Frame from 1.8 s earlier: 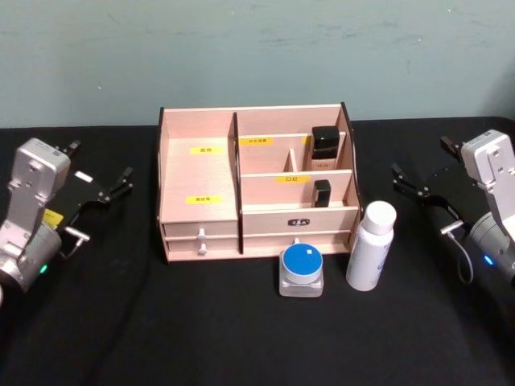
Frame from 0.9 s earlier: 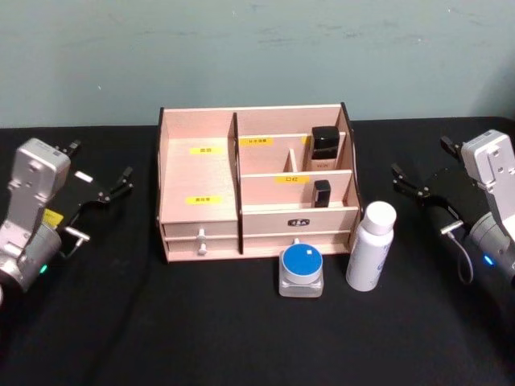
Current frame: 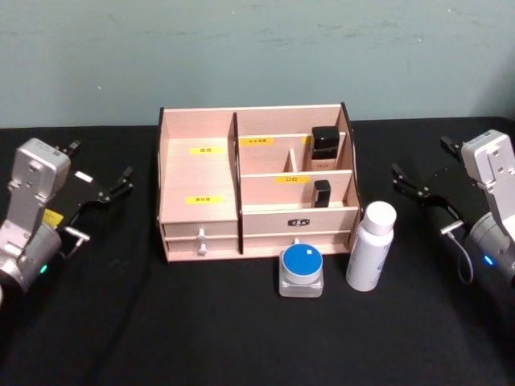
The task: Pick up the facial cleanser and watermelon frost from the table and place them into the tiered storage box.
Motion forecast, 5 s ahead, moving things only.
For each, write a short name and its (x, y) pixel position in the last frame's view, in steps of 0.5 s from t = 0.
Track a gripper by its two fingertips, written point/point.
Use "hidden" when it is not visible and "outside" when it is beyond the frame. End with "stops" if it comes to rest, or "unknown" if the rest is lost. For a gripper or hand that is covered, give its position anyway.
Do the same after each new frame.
robot's right gripper: (398, 168)/(444, 142) (401, 165)/(448, 141) (414, 158)/(464, 128) (419, 185)/(468, 151) (403, 229)/(446, 196) (395, 247)/(435, 217) (381, 259)/(419, 230) (368, 256)/(406, 226) (355, 247)/(392, 218) (348, 245)/(385, 216) (343, 244)/(380, 215)

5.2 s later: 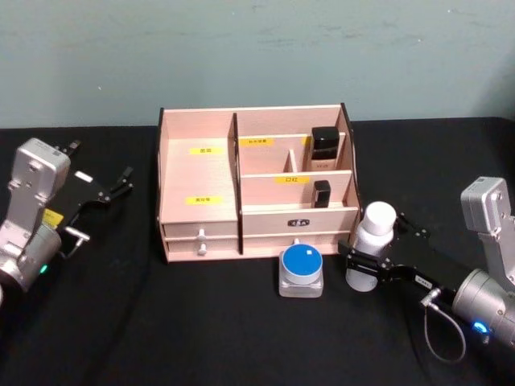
white cleanser bottle: (371, 246) (371, 246) (369, 242) (367, 236) (344, 189) (311, 160) (296, 145) (290, 134) (284, 124) (281, 120) (279, 123)
robot's right gripper: (343, 244)/(380, 215) (347, 240)/(375, 218) (350, 237)/(372, 220) (347, 227)/(368, 209) (322, 181)/(344, 161) (287, 147)/(308, 128) (274, 132)/(295, 114) (271, 118)/(293, 101) (262, 115)/(284, 98) (259, 110)/(281, 93) (257, 115)/(279, 98)

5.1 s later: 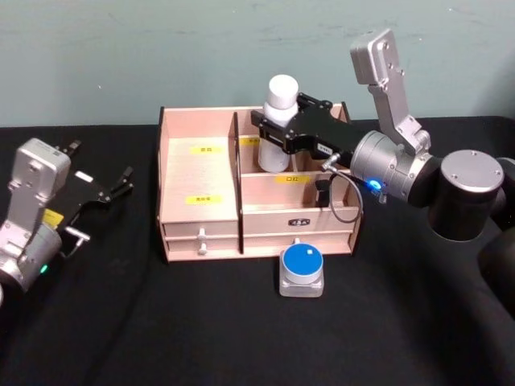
white cleanser bottle: (278, 124) (278, 129) (278, 136) (279, 141) (278, 143) (274, 147) stops
robot's right gripper: (257, 116)/(279, 99) (257, 121)/(278, 105) (257, 128)/(278, 112) (258, 134)/(279, 119) (256, 137)/(281, 117) (252, 138)/(288, 111) (260, 133)/(296, 101) (289, 190)/(327, 153) (302, 267)/(340, 228) (308, 282)/(347, 246) (300, 285)/(338, 250)

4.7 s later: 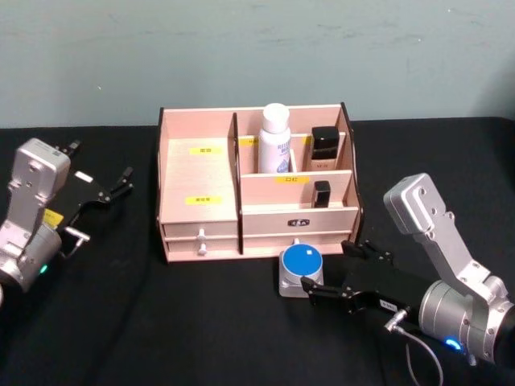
clear jar with blue lid: (301, 271) (301, 271) (301, 271) (301, 271) (301, 271) (301, 271) (301, 271) (301, 271) (300, 271) (294, 264) (271, 236)
robot's right gripper: (308, 282)/(346, 247) (296, 285)/(333, 251) (293, 283)/(330, 250) (289, 282)/(326, 249) (285, 282)/(321, 249) (282, 279)/(319, 246) (282, 278)/(318, 246) (286, 274)/(313, 249) (286, 273)/(313, 250) (284, 270)/(310, 246) (261, 236)/(287, 209)

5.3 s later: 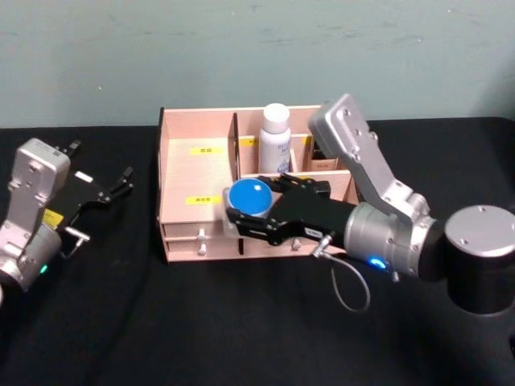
clear jar with blue lid: (247, 208) (218, 188) (206, 173) (204, 165) (204, 162) (204, 165) (206, 168) stops
robot's right gripper: (234, 212)/(260, 183) (201, 192)/(228, 164) (191, 175)/(218, 148) (188, 166)/(215, 140) (189, 163)/(216, 138) (190, 167)/(217, 143) (192, 170)/(219, 146) (189, 173)/(223, 143) (188, 161)/(226, 128) (221, 113)/(267, 79) (333, 78)/(390, 59)

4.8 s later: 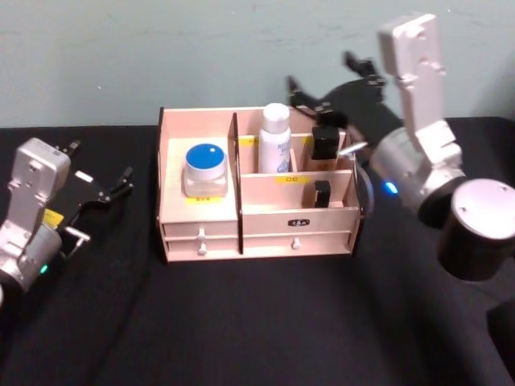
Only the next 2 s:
robot's right gripper: (297, 82)/(351, 58) (364, 93)/(421, 79) (360, 130)/(412, 117) stops

